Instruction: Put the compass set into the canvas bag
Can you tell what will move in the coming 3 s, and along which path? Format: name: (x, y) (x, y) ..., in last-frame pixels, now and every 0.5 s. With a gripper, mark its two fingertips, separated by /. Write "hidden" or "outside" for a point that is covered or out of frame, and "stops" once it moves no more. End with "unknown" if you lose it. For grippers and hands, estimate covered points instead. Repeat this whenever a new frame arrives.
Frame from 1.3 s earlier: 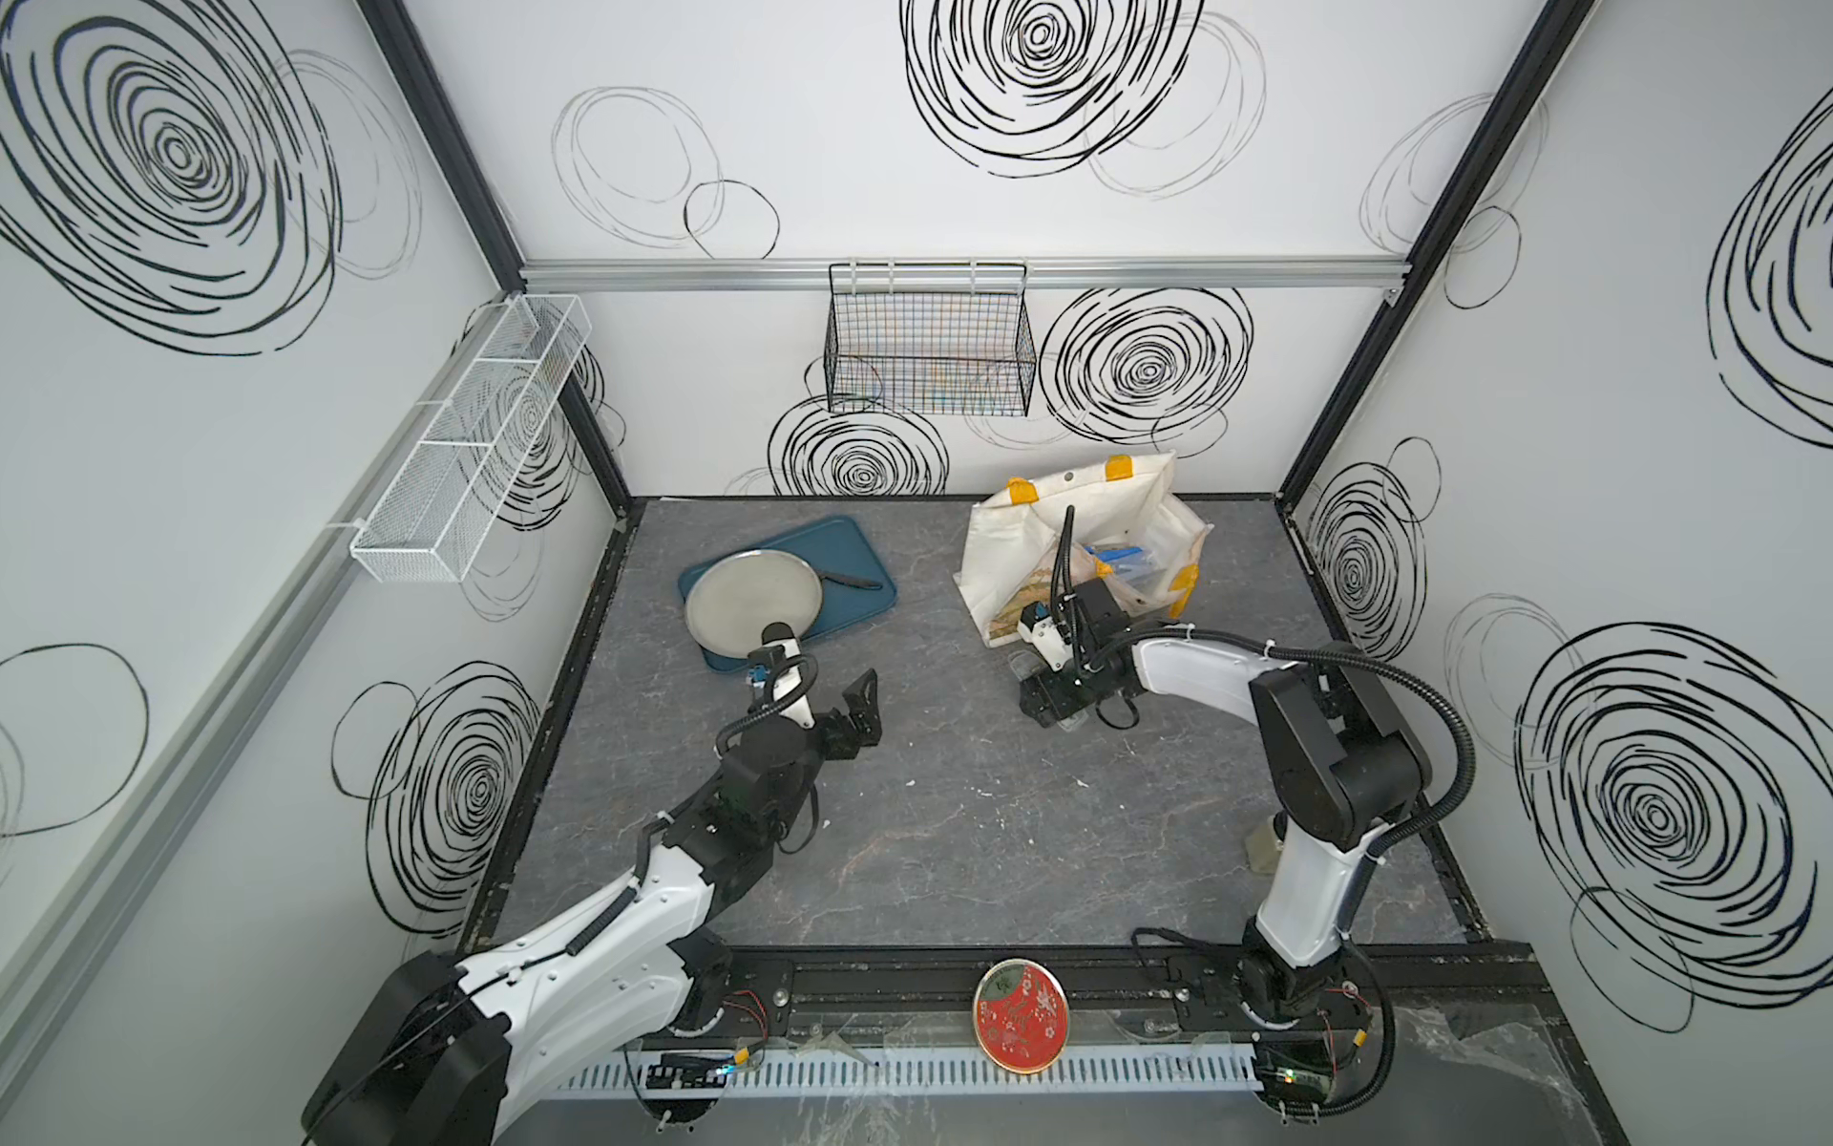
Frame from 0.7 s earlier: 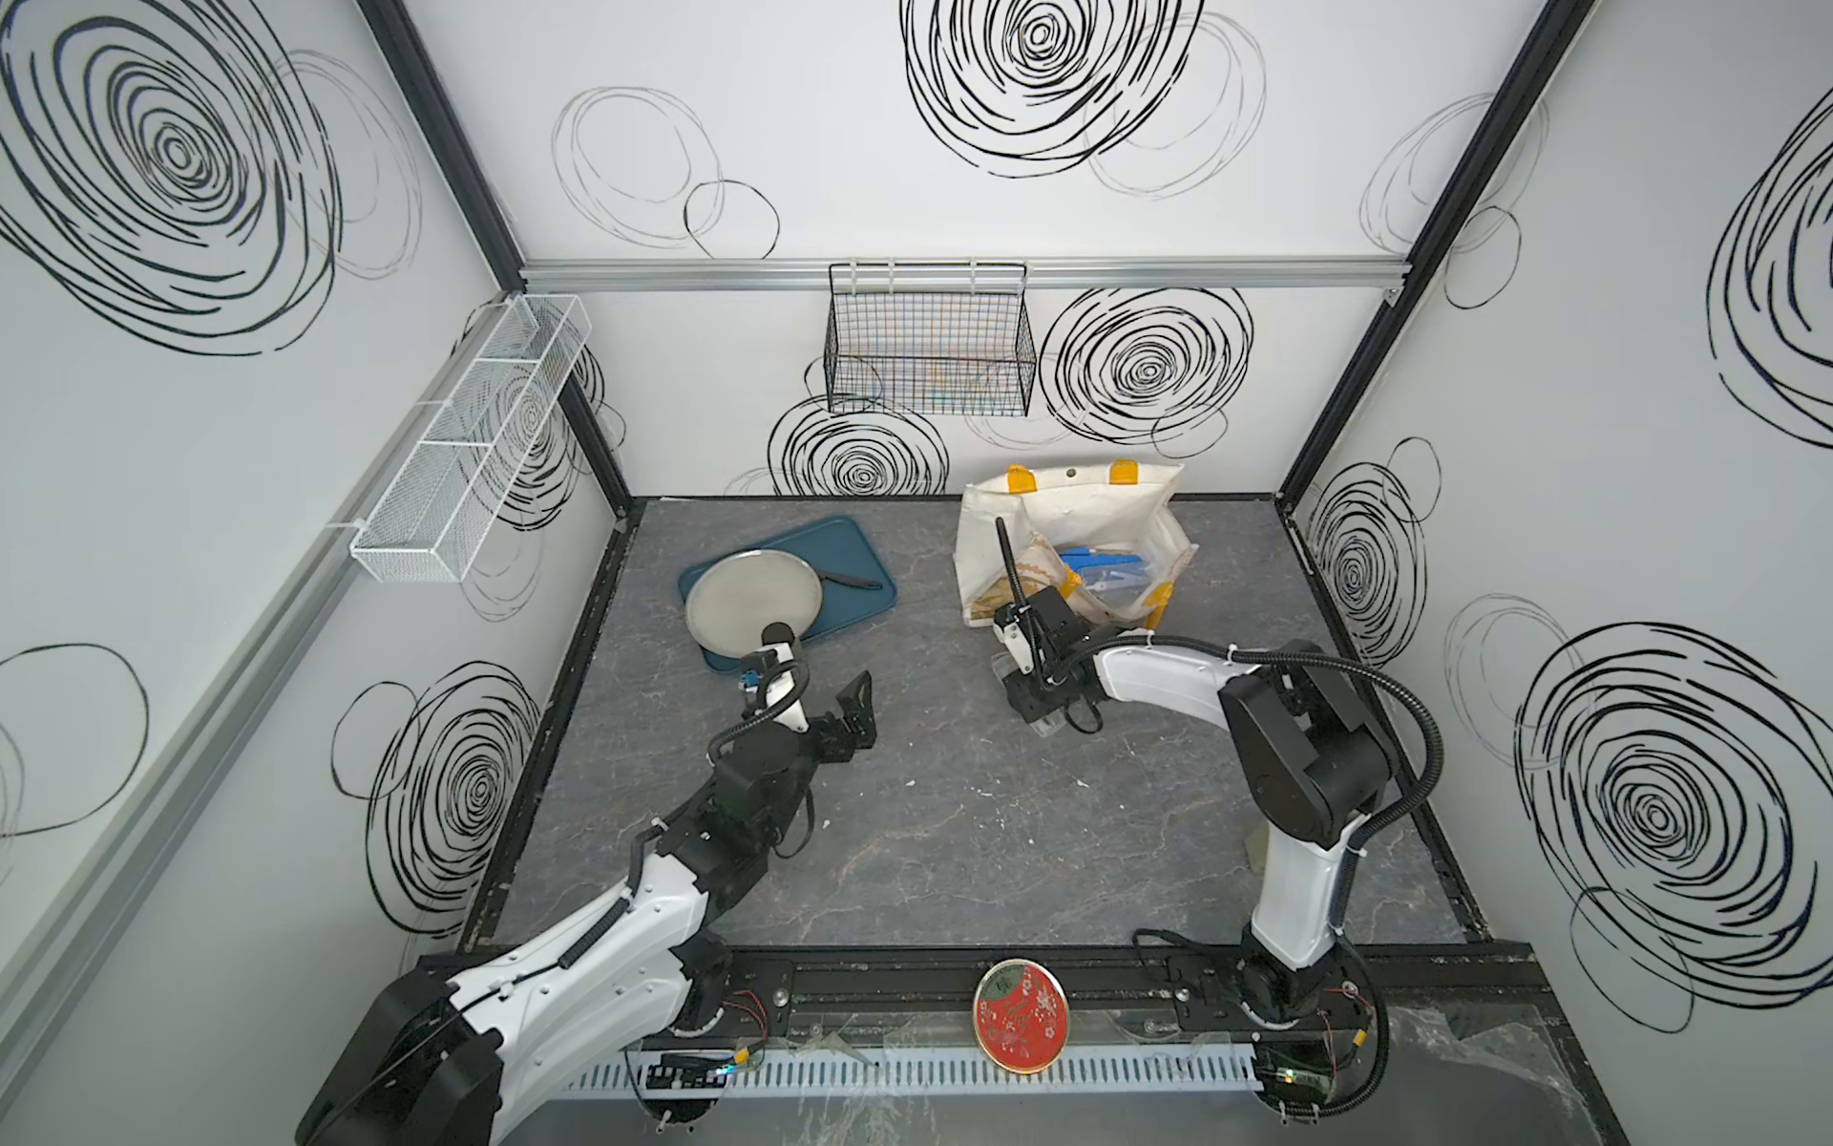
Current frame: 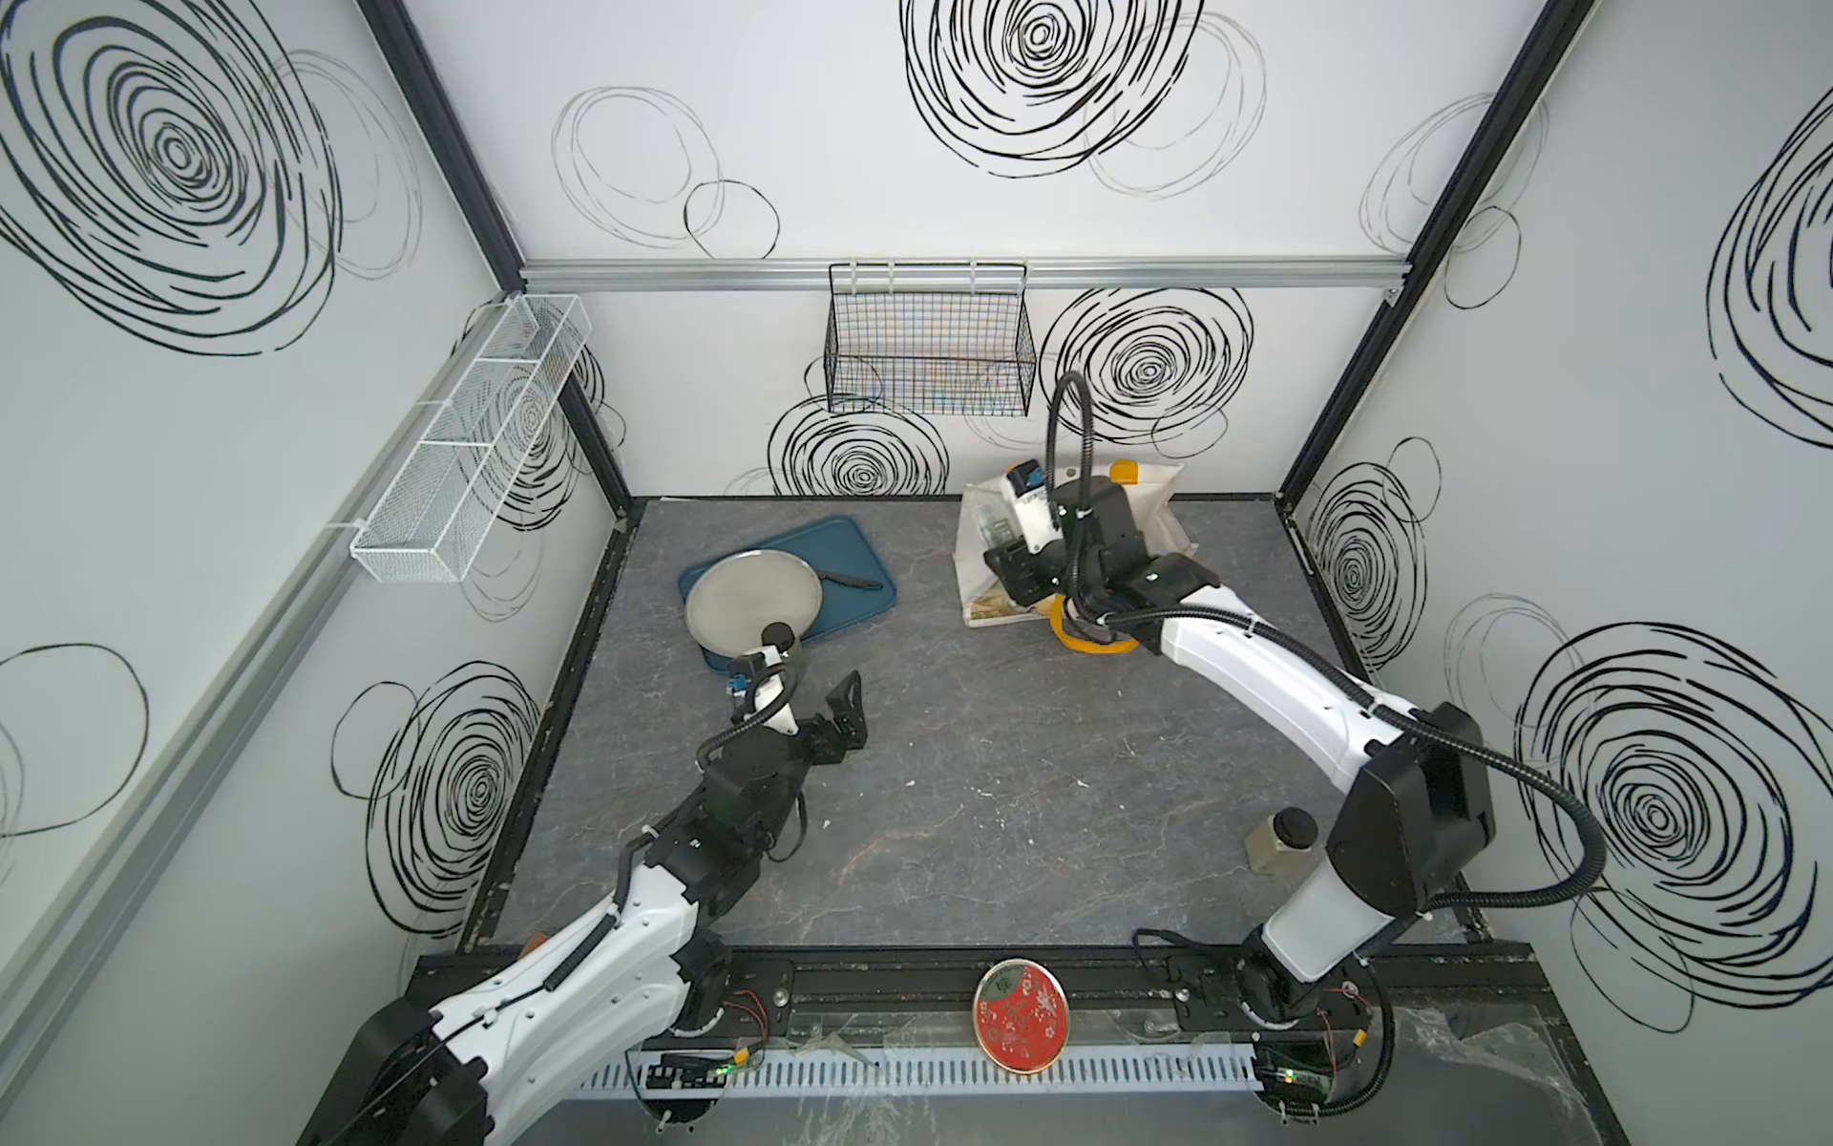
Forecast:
clear plastic compass set case: (1000, 539) (1053, 561) (1106, 583) (1130, 580) stops
robot's left gripper: (790, 684)/(856, 674) (770, 688)/(838, 674) (735, 706)/(806, 685) (675, 714)/(750, 682) (644, 707)/(721, 676) (633, 707)/(709, 676) (675, 678)/(748, 660)
robot's right gripper: (994, 554)/(1023, 542) (1121, 512)/(1154, 513) (1085, 546)/(1132, 547) (1181, 486)/(1259, 501) (1277, 675)/(1347, 719) (1208, 678)/(1278, 699) (1207, 642)/(1277, 660)

